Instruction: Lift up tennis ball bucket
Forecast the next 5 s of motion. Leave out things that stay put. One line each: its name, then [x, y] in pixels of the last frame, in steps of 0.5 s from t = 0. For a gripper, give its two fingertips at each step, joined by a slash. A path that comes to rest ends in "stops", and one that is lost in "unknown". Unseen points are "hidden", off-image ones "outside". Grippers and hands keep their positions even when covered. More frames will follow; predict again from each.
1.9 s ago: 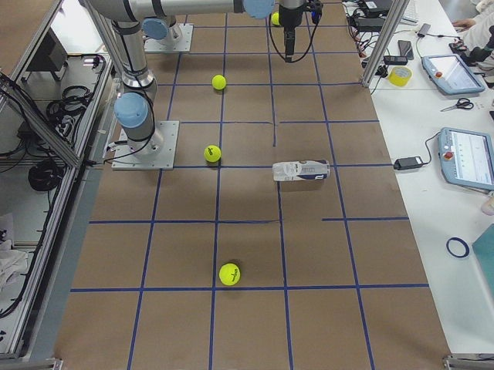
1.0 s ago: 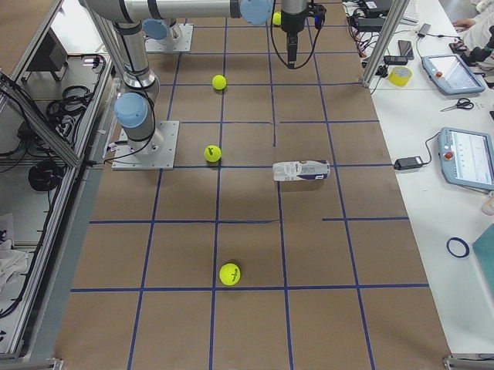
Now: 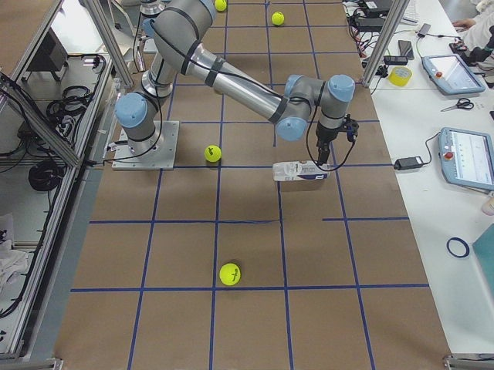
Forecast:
clear tennis ball can with white label: [301, 170] [301, 170] [301, 170] [301, 170] [302, 170] [303, 169] [305, 152] [306, 130] [299, 110] [290, 91] [282, 74]
robot's right gripper: [319, 147]/[320, 164] [322, 160]/[324, 177] [321, 160]/[324, 178] [319, 163]/[324, 181] [319, 164]/[323, 180] [320, 164]/[324, 179] [326, 148]/[331, 162] [323, 117]/[329, 131] [313, 90]/[318, 102] [301, 70]/[303, 81] [297, 68]/[302, 79]

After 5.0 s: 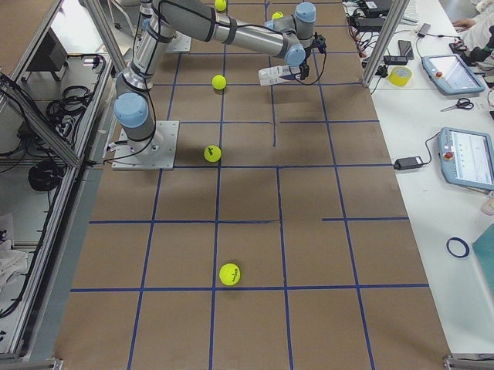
clear tennis ball can with white label: [283, 74] [277, 70] [273, 68] [269, 68] stops
robot's left gripper: outside outside outside outside outside outside outside outside outside outside [266, 3]/[266, 10]
robot's right gripper: [298, 69]/[302, 80] [286, 59]/[295, 67] [275, 56]/[287, 61] [269, 56]/[282, 58] [262, 57]/[276, 57] [260, 57]/[273, 54] [259, 57]/[273, 55] [255, 52]/[271, 50] [260, 47]/[277, 45] [272, 47]/[290, 47] [279, 50]/[298, 54]

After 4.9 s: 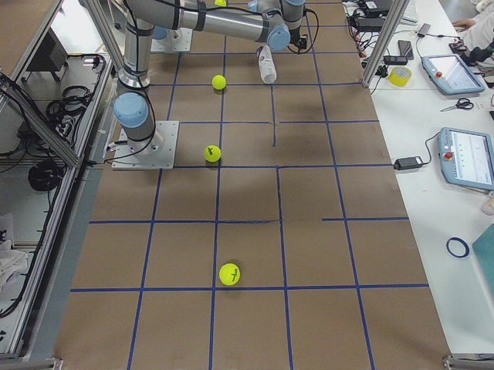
robot's left gripper: [266, 0]/[265, 8] [271, 21]/[270, 25] [276, 31]/[276, 32] [272, 40]/[273, 39] [268, 48]/[270, 44] [268, 47]/[271, 43] [264, 49]/[268, 44] [261, 49]/[266, 44] [258, 52]/[262, 48] [260, 52]/[261, 51] [264, 46]/[265, 46]
robot's right gripper: [279, 49]/[297, 53] [276, 47]/[293, 57] [266, 39]/[277, 54] [268, 45]/[273, 61] [266, 53]/[271, 70] [267, 54]/[270, 70] [267, 53]/[270, 69] [267, 53]/[269, 69] [268, 50]/[269, 66] stops

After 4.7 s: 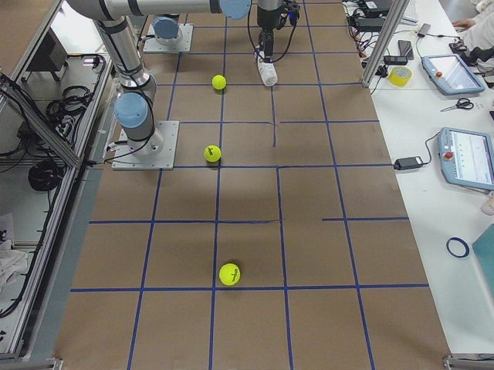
clear tennis ball can with white label: [266, 66] [273, 58] [279, 49] [286, 43] [292, 43] [296, 43] stops
robot's left gripper: [261, 51]/[261, 50] [268, 41]/[269, 41] [274, 30]/[274, 30] [282, 23]/[282, 23] [291, 24]/[291, 24] [294, 28]/[294, 28] [297, 30]/[297, 30] [295, 33]/[295, 33] [291, 31]/[292, 34] [292, 18]/[293, 30] [292, 8]/[294, 20]

